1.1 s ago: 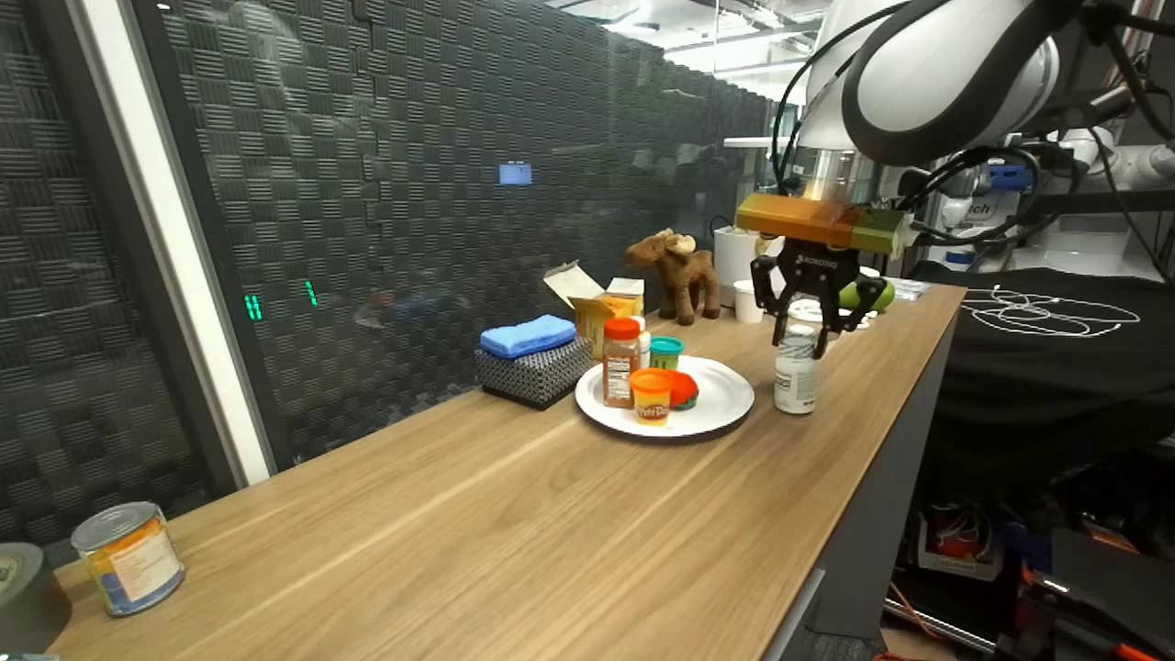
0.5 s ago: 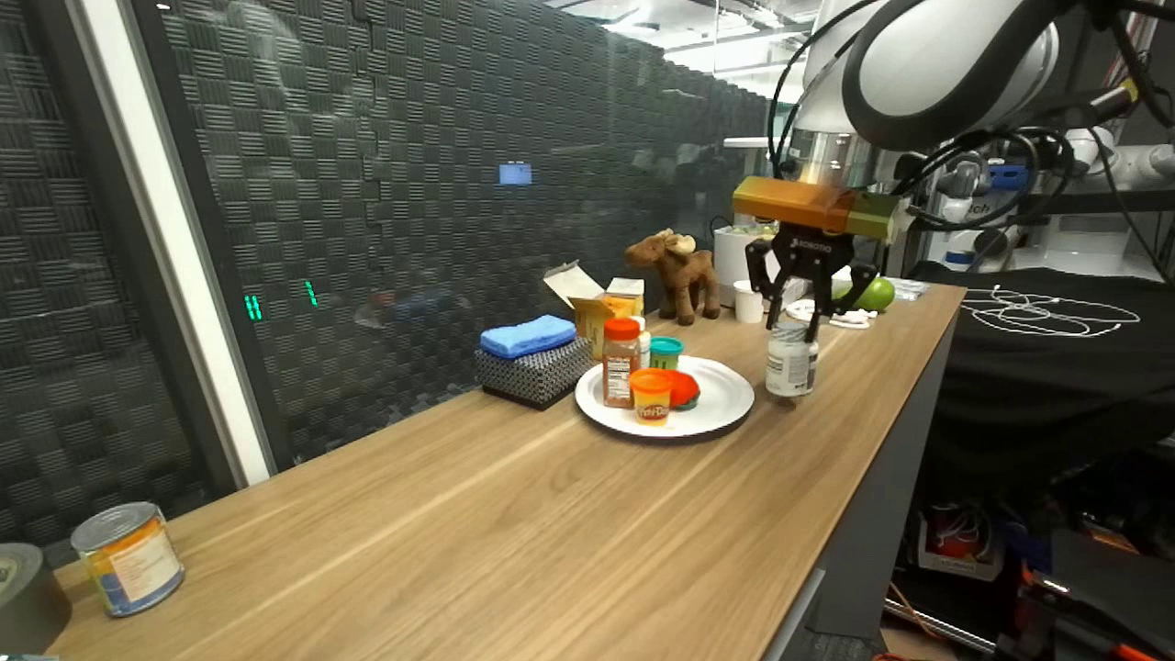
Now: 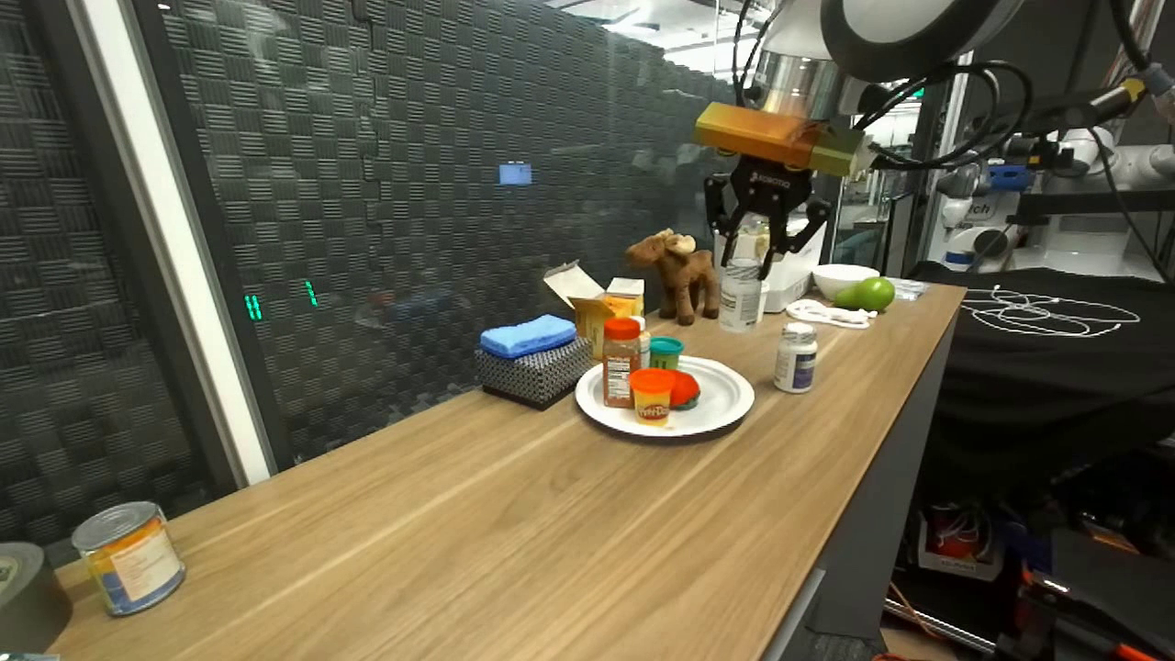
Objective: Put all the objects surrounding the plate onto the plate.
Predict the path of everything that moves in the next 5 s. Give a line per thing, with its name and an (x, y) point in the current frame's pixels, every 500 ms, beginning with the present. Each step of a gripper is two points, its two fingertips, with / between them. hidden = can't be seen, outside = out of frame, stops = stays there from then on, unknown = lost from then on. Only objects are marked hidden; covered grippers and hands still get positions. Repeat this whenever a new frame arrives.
white bottle with grey-white label: (740, 296) (721, 340) (701, 360) stops
white bottle with blue label: (795, 358) (795, 358) (795, 358) (795, 358) (795, 358) (795, 358) (795, 358) (795, 357) (788, 340) (760, 309) (736, 329)
gripper: (761, 277)/(728, 266) (740, 319)/(707, 311) (721, 340)/(690, 331) (723, 334)/(679, 320) (783, 277)/(718, 262) (824, 291)/(755, 279) (833, 338)/(763, 326) (824, 346)/(778, 338) (808, 330)/(777, 324) (783, 295)/(750, 288) (759, 314)/(724, 308)

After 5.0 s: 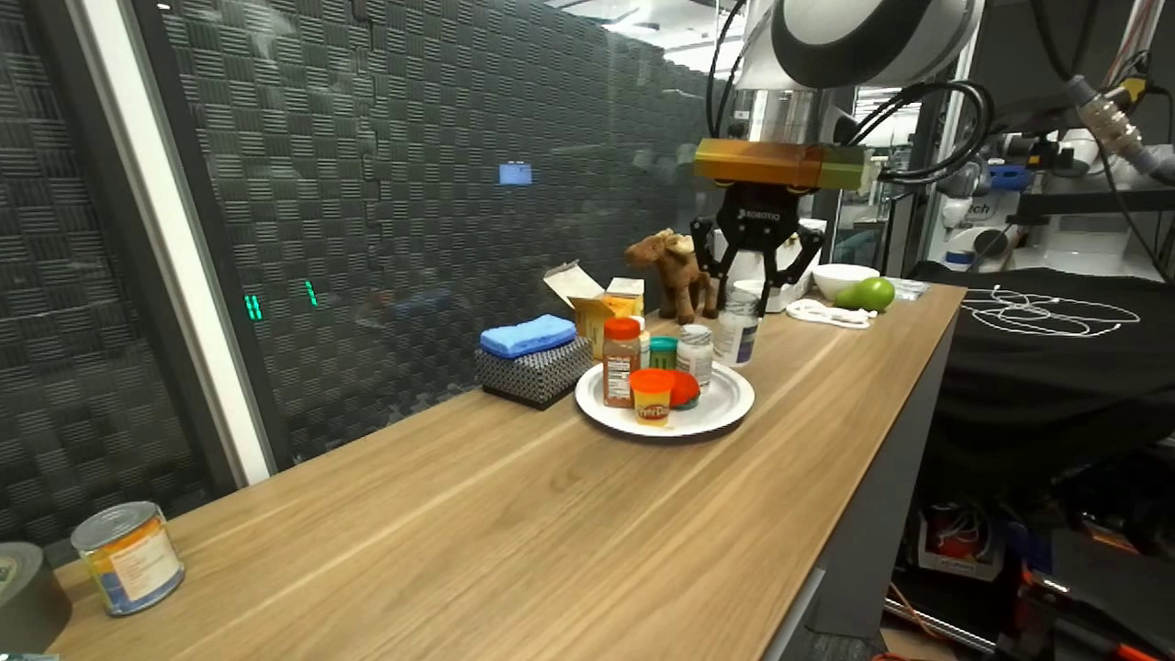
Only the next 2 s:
white bottle with blue label: (736, 329) (724, 366) (716, 374) (708, 379) (699, 384)
gripper: (759, 314)/(724, 308) (747, 348)/(710, 343) (734, 365)/(698, 361) (734, 371)/(678, 368) (738, 325)/(658, 317)

